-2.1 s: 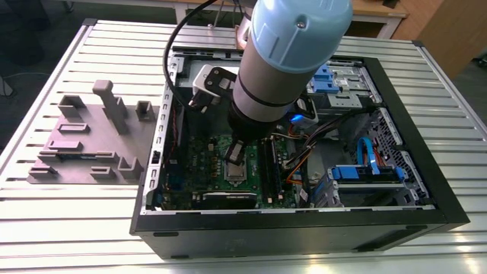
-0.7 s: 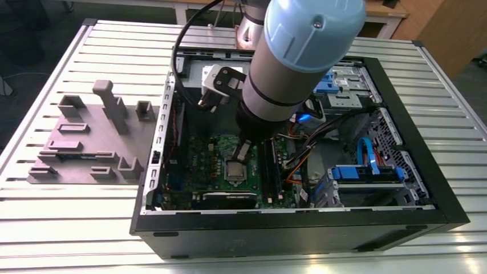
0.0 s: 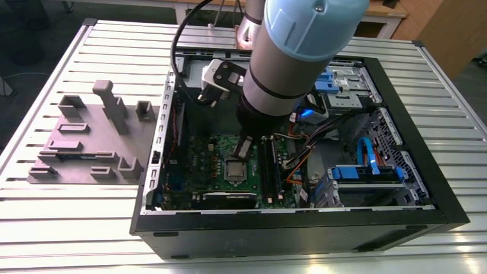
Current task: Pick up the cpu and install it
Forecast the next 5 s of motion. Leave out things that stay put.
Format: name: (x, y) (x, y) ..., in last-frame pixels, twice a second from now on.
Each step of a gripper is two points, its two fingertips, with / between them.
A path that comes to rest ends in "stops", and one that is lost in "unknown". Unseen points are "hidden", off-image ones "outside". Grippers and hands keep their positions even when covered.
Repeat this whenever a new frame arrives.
gripper: (246, 147)/(246, 147) (248, 150)/(248, 150) (250, 148)/(250, 148) (251, 148)/(251, 148) (254, 147)/(254, 147) (257, 141)/(257, 141) (257, 137)/(257, 138) stops

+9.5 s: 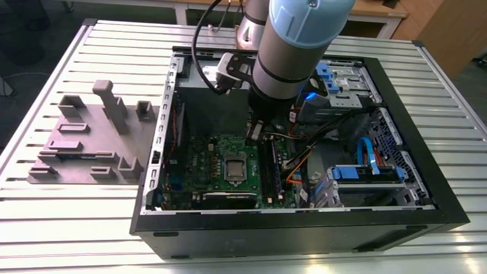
gripper: (257, 132)/(257, 132) (257, 136)/(257, 136) (257, 137)/(257, 138) (256, 137)/(256, 137) (255, 137)/(255, 137) (255, 139)/(255, 139) (255, 141)/(255, 141) (255, 141)/(255, 141) (254, 141)/(254, 141) stops

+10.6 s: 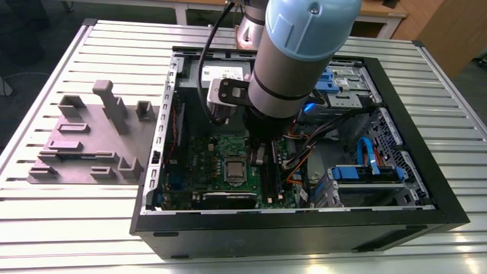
gripper: (254, 155)/(254, 155) (253, 156)/(253, 156) (254, 161)/(254, 161) (254, 164)/(254, 164) (253, 166)/(253, 166) (253, 166)/(253, 167) (253, 168)/(253, 168) (253, 169)/(253, 169) stops

